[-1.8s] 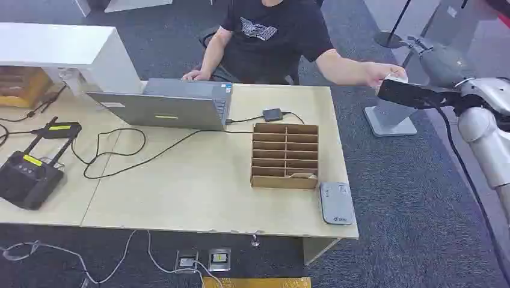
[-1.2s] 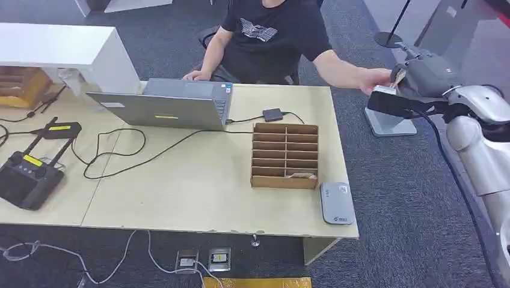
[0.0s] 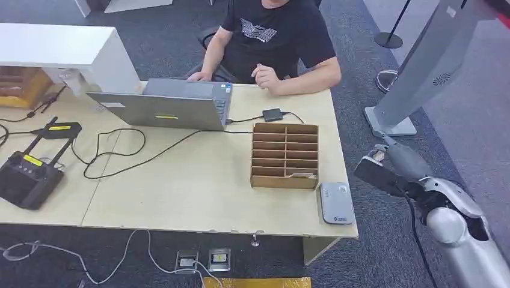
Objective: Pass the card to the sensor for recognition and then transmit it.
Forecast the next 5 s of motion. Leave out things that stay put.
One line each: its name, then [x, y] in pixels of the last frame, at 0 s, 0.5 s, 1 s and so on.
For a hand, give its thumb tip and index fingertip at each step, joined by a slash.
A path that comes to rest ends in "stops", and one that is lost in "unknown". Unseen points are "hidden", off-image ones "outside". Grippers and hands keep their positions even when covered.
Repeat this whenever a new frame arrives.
tan printed card: [376, 158] [353, 180] [335, 194] [327, 192] [324, 186] [342, 168] [354, 176] [361, 183] [364, 187] [360, 189] [355, 190]
robot hand: [376, 162]/[375, 150] [355, 184]/[355, 173] [339, 196]/[340, 185] [332, 194]/[333, 183] [330, 187]/[330, 176] [347, 168]/[348, 156] [356, 179]/[358, 169] [362, 186]/[363, 176] [365, 190]/[366, 180] [362, 192]/[363, 181] [357, 192]/[357, 182]
human hand on the left: [200, 80]/[191, 81] [210, 81]/[200, 82] outside outside [215, 64]/[209, 68] [210, 68]/[202, 72] [209, 70]/[201, 73] [207, 74]/[198, 77] stops
human hand on the right: [258, 65]/[253, 76] [252, 68]/[247, 77] [246, 77]/[243, 82] [246, 77]/[243, 82] [246, 77]/[243, 82] [249, 76]/[245, 81] stops

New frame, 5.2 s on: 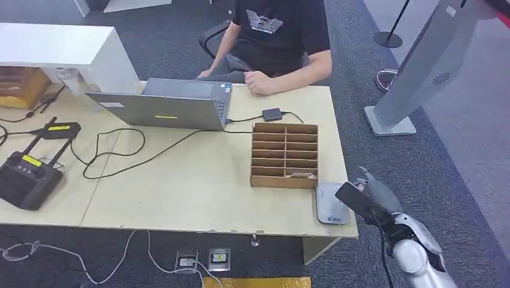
tan printed card: [353, 190] [348, 191] [344, 192] [344, 192] [347, 191] [360, 189] [360, 163] [343, 101] [323, 57] [293, 76] [264, 69]
robot hand: [355, 193]/[355, 182] [350, 194]/[350, 184] [347, 195]/[347, 185] [347, 195]/[347, 185] [350, 194]/[350, 184] [364, 190]/[365, 180] [364, 164]/[365, 153] [345, 105]/[343, 93] [325, 63]/[320, 51] [303, 84]/[298, 71] [304, 88]/[298, 61]
human hand on the right: [249, 72]/[245, 77] [248, 72]/[245, 77] [248, 72]/[245, 77] [248, 72]/[245, 77] [248, 72]/[245, 77] [248, 72]/[245, 77] [258, 67]/[253, 71] [282, 55]/[273, 54] [297, 50]/[290, 47] [276, 69]/[286, 73] [266, 68]/[263, 76]

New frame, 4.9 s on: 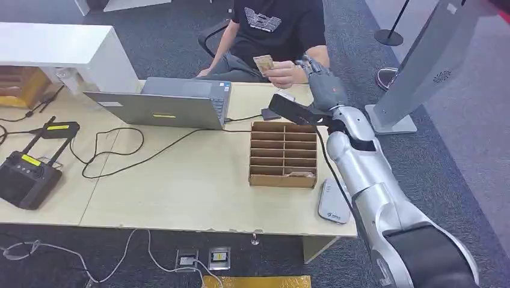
tan printed card: [265, 65] [259, 82] [251, 89] stops
robot hand: [303, 88]/[297, 62] [315, 94]/[311, 61] [359, 113]/[353, 80] [376, 123]/[370, 88] [349, 160]/[342, 128] [324, 179]/[320, 144] [312, 180]/[308, 146] [305, 183]/[299, 150] [298, 186]/[291, 154] [296, 188]/[288, 158] [296, 189]/[290, 160]
human hand on the right: [269, 64]/[265, 73] [253, 81]/[256, 86] [249, 88]/[249, 94] stops

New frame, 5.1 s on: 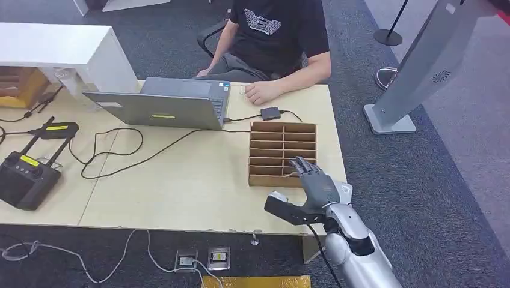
robot hand: [296, 189]/[290, 160] [301, 180]/[297, 148] [306, 171]/[305, 135] [303, 174]/[300, 140] [299, 181]/[293, 149] [294, 189]/[285, 158] [293, 186]/[287, 169] [292, 184]/[289, 166] [292, 182]/[292, 155] [292, 180]/[295, 144] [291, 181]/[294, 140]

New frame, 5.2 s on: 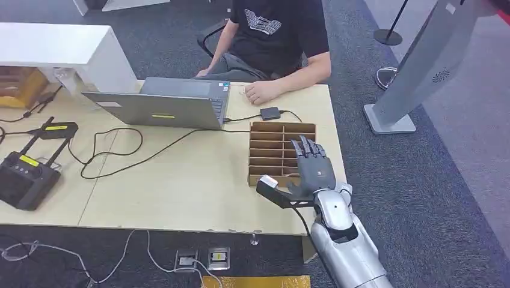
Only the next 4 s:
robot hand: [289, 182]/[292, 141] [291, 183]/[294, 143] [295, 185]/[298, 144] [292, 177]/[299, 154] [292, 180]/[288, 169] [291, 181]/[287, 172] [291, 181]/[287, 171] [294, 161]/[290, 151] [298, 142]/[292, 131]
human hand on the right: [245, 88]/[245, 94] [245, 88]/[245, 94] [245, 88]/[245, 94] [245, 88]/[245, 94] [245, 88]/[245, 94] [245, 88]/[245, 94] [246, 84]/[248, 91] [261, 83]/[268, 94] [275, 82]/[288, 97]

